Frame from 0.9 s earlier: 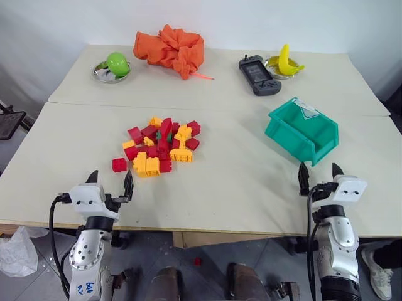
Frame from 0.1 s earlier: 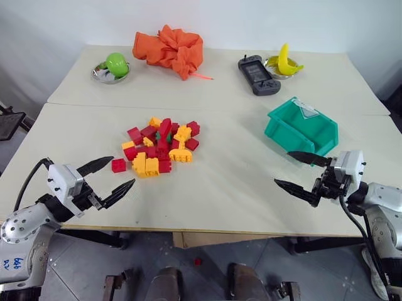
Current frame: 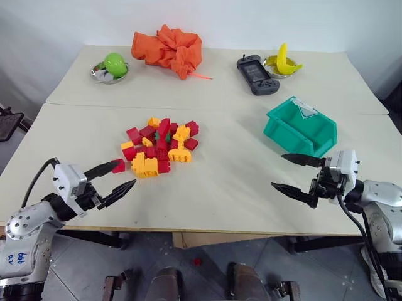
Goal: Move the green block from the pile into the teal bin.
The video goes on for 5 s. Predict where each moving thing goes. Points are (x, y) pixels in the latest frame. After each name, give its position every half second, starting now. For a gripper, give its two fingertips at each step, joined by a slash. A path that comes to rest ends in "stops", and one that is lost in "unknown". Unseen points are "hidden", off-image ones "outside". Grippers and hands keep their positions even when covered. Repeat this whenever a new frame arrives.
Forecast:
green block: (162, 136) hidden (166, 134) (165, 135) (164, 135) (164, 135) (163, 134) (162, 134) (173, 131) (236, 169) (253, 182)
long red block: (163, 129) (168, 128) (168, 117) (167, 116) (166, 116) (166, 116) (165, 117) (165, 117) hidden (170, 115) (170, 115)
curved yellow block: (180, 155) (184, 154) (183, 154) (182, 157) (182, 162) (182, 163) (181, 163) (180, 164) (185, 166) stops
small red block: (192, 128) (197, 127) (201, 123) (200, 123) (199, 123) (199, 123) (198, 123) (197, 123) (201, 122) stops
left gripper: (120, 162)/(137, 179) (168, 140)/(171, 145) (162, 121)/(162, 124) (174, 142)/(174, 145) (128, 149)/(129, 152) (115, 146)/(119, 151) (141, 137)/(144, 144) (167, 129)/(170, 138) (179, 120)/(180, 132) (245, 159)/(241, 172) (235, 167)/(232, 188)
right gripper: (271, 183)/(281, 156) (262, 182)/(272, 154) (252, 179)/(265, 151) (246, 177)/(259, 149) (238, 176)/(249, 148) (235, 176)/(246, 148) (238, 175)/(251, 148) (241, 174)/(255, 147) (245, 178)/(260, 151) (271, 194)/(292, 171) (271, 201)/(290, 180)

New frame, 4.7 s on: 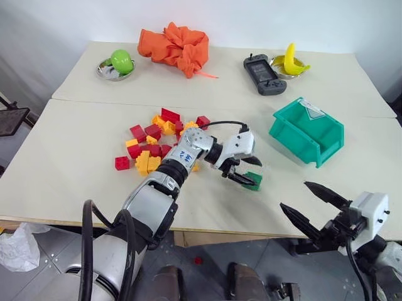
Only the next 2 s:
green block: (252, 181) (253, 182) (254, 182) (271, 165) (297, 125)
left gripper: (262, 166)/(257, 184) (217, 167)/(215, 191) (171, 169)/(174, 199) (171, 158)/(178, 188) (175, 141)/(189, 168)
right gripper: (280, 203)/(304, 182) (264, 199)/(281, 179) (249, 196)/(258, 176) (262, 169)/(275, 158) (291, 123)/(310, 114)

